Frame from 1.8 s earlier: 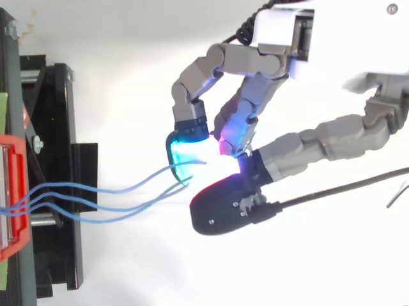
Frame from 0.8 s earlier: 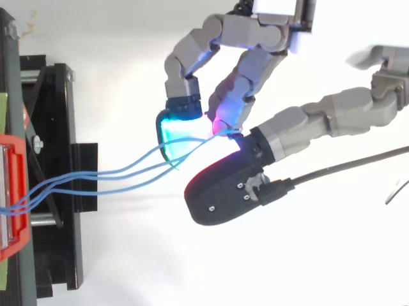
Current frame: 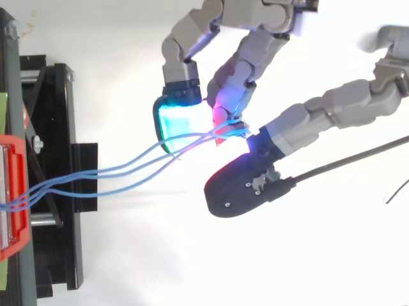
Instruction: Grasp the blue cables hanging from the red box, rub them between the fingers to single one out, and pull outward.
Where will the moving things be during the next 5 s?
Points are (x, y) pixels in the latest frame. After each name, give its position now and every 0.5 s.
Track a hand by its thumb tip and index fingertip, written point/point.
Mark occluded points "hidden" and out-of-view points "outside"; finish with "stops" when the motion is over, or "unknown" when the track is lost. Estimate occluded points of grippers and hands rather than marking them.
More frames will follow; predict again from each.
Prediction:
blue cables: (123, 173) (118, 171) (118, 178) (125, 183) (133, 188) (135, 194) (135, 197) (135, 196) (137, 194) (136, 191) (135, 187)
grey robot hand: (208, 198)/(175, 152) (185, 182)/(174, 148) (189, 184)/(177, 153) (206, 203)/(185, 165) (223, 222)/(193, 178) (225, 226)/(195, 181) (225, 227)/(195, 181) (225, 231)/(196, 181) (225, 233)/(197, 180) (222, 229)/(196, 180) (218, 224)/(196, 179)

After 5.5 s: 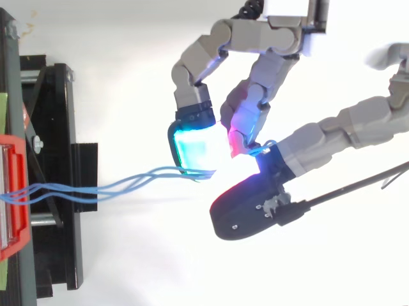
blue cables: (134, 183) (135, 179) (136, 180) (137, 196) (137, 189) (137, 183) (138, 180) (141, 183) (144, 186) (143, 194) (143, 196)
grey robot hand: (214, 220)/(195, 178) (223, 220)/(201, 180) (229, 218)/(207, 181) (225, 211)/(210, 181) (222, 207)/(210, 182) (220, 203)/(210, 184) (221, 204)/(210, 185) (226, 213)/(208, 186) (231, 222)/(207, 188) (230, 223)/(206, 188) (226, 221)/(207, 189)

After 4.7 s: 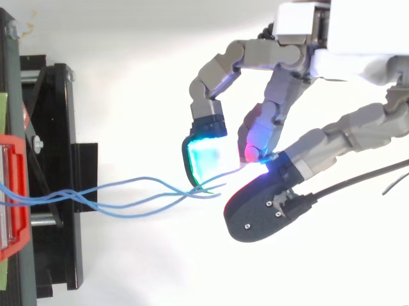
blue cables: (142, 199) (143, 194) (145, 193) (147, 192) (147, 189) (143, 176) (138, 162) (132, 159) (127, 158) (121, 157) (119, 158)
grey robot hand: (228, 221)/(206, 189) (224, 221)/(207, 189) (232, 223)/(207, 190) (240, 225)/(208, 190) (245, 223)/(208, 189) (238, 205)/(211, 183) (231, 187)/(214, 177) (222, 186)/(205, 177) (211, 190)/(194, 178) (201, 193)/(182, 178) (195, 186)/(183, 178)

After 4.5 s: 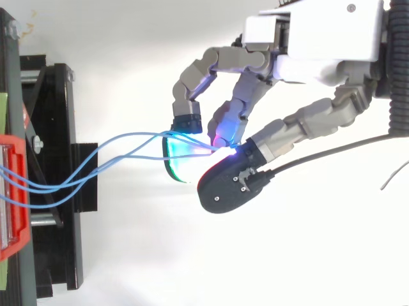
blue cables: (121, 157) (119, 158) (116, 159) (115, 161) (115, 162) (116, 164) (118, 166) (124, 166) (128, 162) (120, 162) (120, 161)
grey robot hand: (201, 193)/(182, 178) (195, 186)/(183, 178) (190, 180)/(184, 177) (186, 173)/(185, 177) (184, 166)/(185, 178) (186, 173)/(187, 176) (194, 189)/(189, 176) (197, 184)/(186, 177) (173, 135)/(178, 173) (187, 175)/(185, 177) (192, 180)/(183, 175)

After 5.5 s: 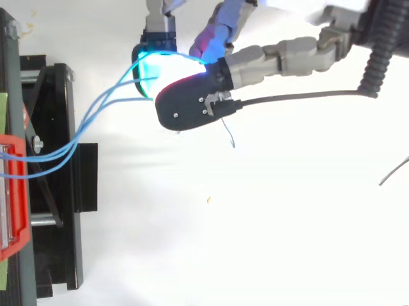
blue cables: (106, 105) (107, 96) (111, 92) (109, 99) (116, 102) (119, 109) (120, 131) (128, 158) (130, 168) (130, 177) (129, 173)
grey robot hand: (159, 111)/(152, 97) (154, 106)/(145, 72) (157, 108)/(147, 66) (155, 117)/(141, 75) (161, 94)/(152, 63) (166, 92)/(156, 60) (166, 111)/(158, 86) (176, 151)/(173, 142) (192, 187)/(177, 159) (201, 197)/(180, 170) (197, 191)/(185, 170)

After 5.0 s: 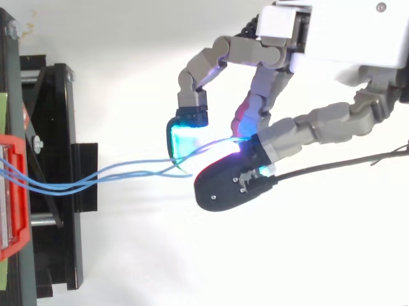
blue cables: (129, 173) (127, 170) (127, 166) (130, 159) (134, 164) (134, 164) (132, 161) (133, 158) (137, 162) stops
grey robot hand: (197, 191)/(185, 170) (188, 191)/(178, 170) (185, 177)/(181, 166) (196, 191)/(184, 163) (202, 199)/(184, 164) (200, 199)/(185, 164) (194, 187)/(182, 161) (198, 190)/(183, 160) (212, 204)/(181, 164) (200, 201)/(181, 165) (190, 188)/(180, 165)

